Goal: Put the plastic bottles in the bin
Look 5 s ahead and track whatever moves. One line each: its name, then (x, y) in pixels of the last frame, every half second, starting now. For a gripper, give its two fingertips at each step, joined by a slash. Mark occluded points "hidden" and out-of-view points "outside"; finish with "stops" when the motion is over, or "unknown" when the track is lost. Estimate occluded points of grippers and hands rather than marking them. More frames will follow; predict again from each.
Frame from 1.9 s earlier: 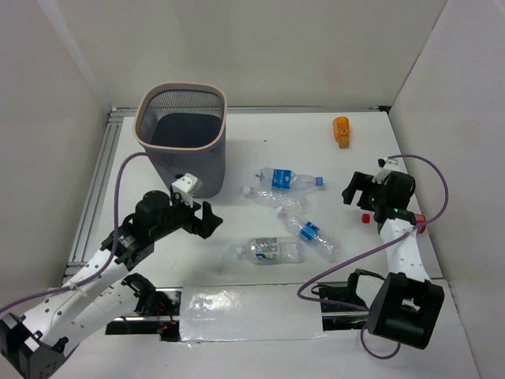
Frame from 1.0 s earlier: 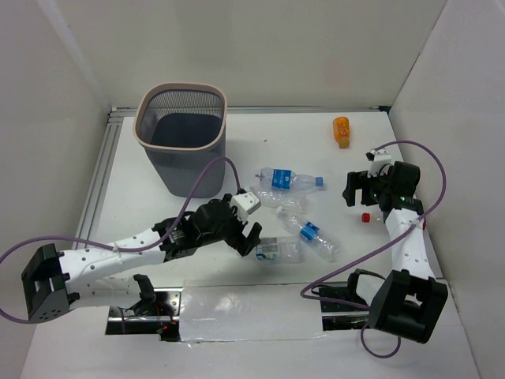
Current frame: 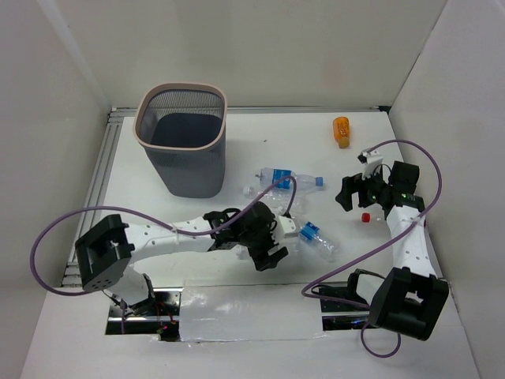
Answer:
clear bottle with green-white label: (271, 250) (268, 247) (267, 240) (240, 113) (208, 126) (192, 143) (188, 156) stops
red-capped bottle: (395, 221) (395, 221) (395, 221) (395, 221) (395, 221) (395, 221) (395, 221) (395, 221) (369, 199) (318, 156) (266, 112)
robot's left gripper: (268, 242)/(276, 266) (263, 235)/(272, 257) (263, 229)/(271, 247) (238, 110)/(259, 120) (177, 97)/(204, 98) (200, 94)/(228, 101) (255, 173)/(275, 191) (263, 189)/(282, 206) (259, 203)/(279, 219) (249, 217)/(268, 232) (242, 222)/(261, 237)
robot's right gripper: (337, 197)/(358, 188) (337, 199)/(358, 188) (355, 187)/(355, 186) (357, 181)/(368, 175) (355, 184)/(375, 172) (384, 193)/(398, 171) (390, 224)/(393, 199) (388, 235)/(390, 212) (394, 222)/(395, 210) (344, 171)/(343, 156) (252, 112)/(257, 96)

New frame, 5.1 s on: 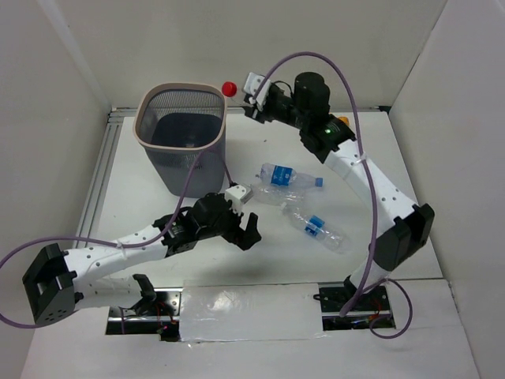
red-capped bottle: (255, 103) (227, 94) (205, 95) (189, 103) (196, 142) (195, 138) (185, 143) stops
clear unlabelled bottle: (275, 195) (275, 195) (275, 195) (275, 195) (275, 195) (275, 195) (275, 195) (275, 195) (275, 195) (275, 194) (275, 183)
blue-label bottle with blue cap: (290, 177) (290, 177) (290, 177) (290, 177) (290, 177) (290, 177) (290, 177) (290, 177) (290, 176) (304, 163) (309, 159)
robot's left gripper: (241, 222)/(261, 237) (235, 225)/(254, 240) (231, 227)/(250, 242) (229, 226)/(248, 241) (230, 227)/(248, 242) (237, 220)/(255, 238) (249, 206)/(268, 222) (262, 192)/(278, 211) (262, 190)/(270, 213) (262, 183)/(269, 203) (263, 166)/(280, 185)
robot's right gripper: (240, 104)/(246, 87) (210, 98)/(217, 85) (188, 74)/(196, 57) (170, 103)/(180, 83) (171, 104)/(184, 80) (261, 61)/(276, 49) (305, 109)/(317, 101) (346, 143)/(352, 140) (337, 177)/(351, 161) (335, 189)/(348, 173) (327, 190)/(345, 178)

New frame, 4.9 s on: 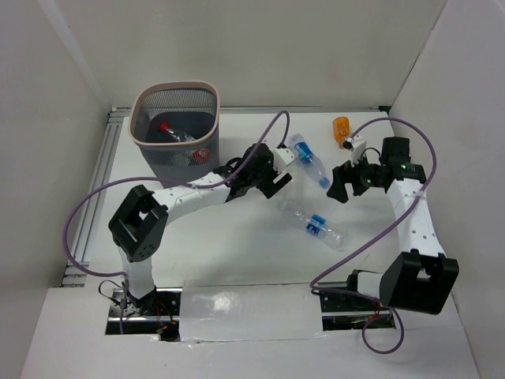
clear unlabelled bottle: (274, 183) (280, 181) (283, 182) (277, 169) (233, 81) (185, 82) (187, 142) (191, 147) stops
blue-label bottle with white cap: (315, 225) (315, 224) (316, 223) (316, 223) (316, 223) (316, 223) (316, 223) (313, 206) (305, 155) (240, 79) (189, 98)
blue-label bottle with blue cap: (309, 159) (310, 159) (311, 159) (321, 157) (327, 155) stops
robot's left gripper: (262, 166)/(278, 186) (285, 168)/(306, 179) (279, 188)/(301, 196) (279, 185)/(290, 189) (252, 103)/(266, 105) (175, 98)/(193, 95) (162, 109)/(192, 105) (214, 147)/(238, 160) (225, 207)/(244, 222) (233, 233)/(251, 249) (228, 235)/(247, 249)
robot's right gripper: (327, 193)/(345, 180) (334, 178)/(356, 172) (336, 176)/(358, 172) (337, 179)/(346, 175) (328, 205)/(343, 190) (320, 209)/(332, 194) (317, 215)/(332, 197) (313, 233)/(323, 215) (311, 184)/(316, 173) (244, 89)/(250, 75) (176, 110)/(182, 89)

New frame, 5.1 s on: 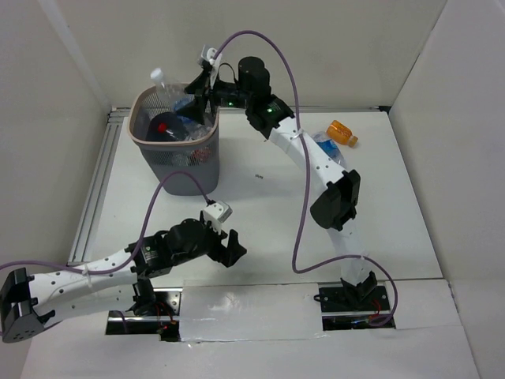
blue-label bottle with white cap: (182, 103) (182, 120) (182, 136) (181, 141) (181, 141) (181, 141) (181, 141) (181, 141) (180, 142) (185, 141) (187, 141)
blue-label bottle with blue cap: (330, 155) (330, 155) (330, 155) (330, 155) (327, 155) (322, 155) (278, 89) (197, 58) (189, 106) (203, 133) (204, 133)
robot's left gripper: (228, 235)/(246, 249) (226, 237)/(245, 251) (231, 239)/(250, 252) (234, 240)/(252, 254) (235, 239)/(254, 253) (235, 239)/(254, 253) (235, 239)/(253, 253) (234, 236)/(252, 251) (228, 239)/(247, 252) (231, 239)/(249, 253) (234, 244)/(252, 258)
robot's right gripper: (176, 112)/(183, 91) (209, 79)/(227, 61) (330, 108)/(349, 100) (324, 151)/(344, 144) (323, 166)/(343, 159) (325, 169)/(333, 166) (286, 115)/(292, 108) (200, 73)/(206, 61) (172, 100)/(186, 79) (289, 58)/(301, 52) (343, 120)/(364, 111)

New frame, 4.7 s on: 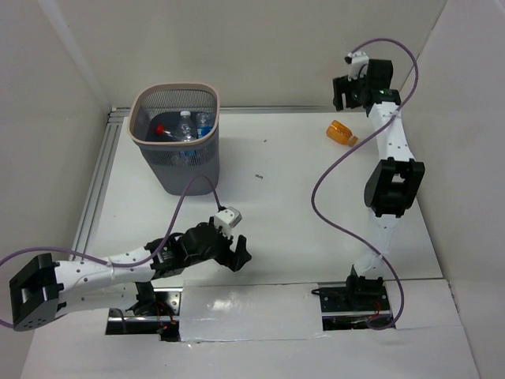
small orange bottle: (342, 133) (342, 133) (339, 136) (335, 138) (334, 138) (334, 136) (334, 136) (337, 138) (341, 140) (343, 140) (301, 116)
robot's right gripper: (333, 102)/(352, 95) (344, 127)/(364, 117) (331, 146)/(347, 135) (332, 149)/(348, 137) (330, 152)/(345, 139) (337, 145)/(350, 128) (333, 143)/(338, 121) (330, 149)/(332, 128) (333, 149)/(334, 128) (334, 149)/(335, 132) (295, 137)/(297, 119)

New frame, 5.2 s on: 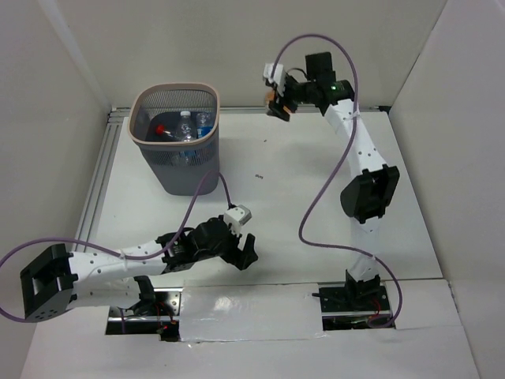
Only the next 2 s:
small orange bottle: (278, 103) (216, 68) (196, 152) (182, 159) (174, 160)
robot's left gripper: (239, 243)/(257, 257) (234, 242)/(252, 256) (230, 238)/(249, 252) (231, 237)/(250, 251) (240, 225)/(261, 240)
robot's right gripper: (268, 113)/(272, 92) (202, 77)/(209, 50) (181, 103)/(187, 77) (269, 64)/(292, 51) (322, 161)/(348, 156)

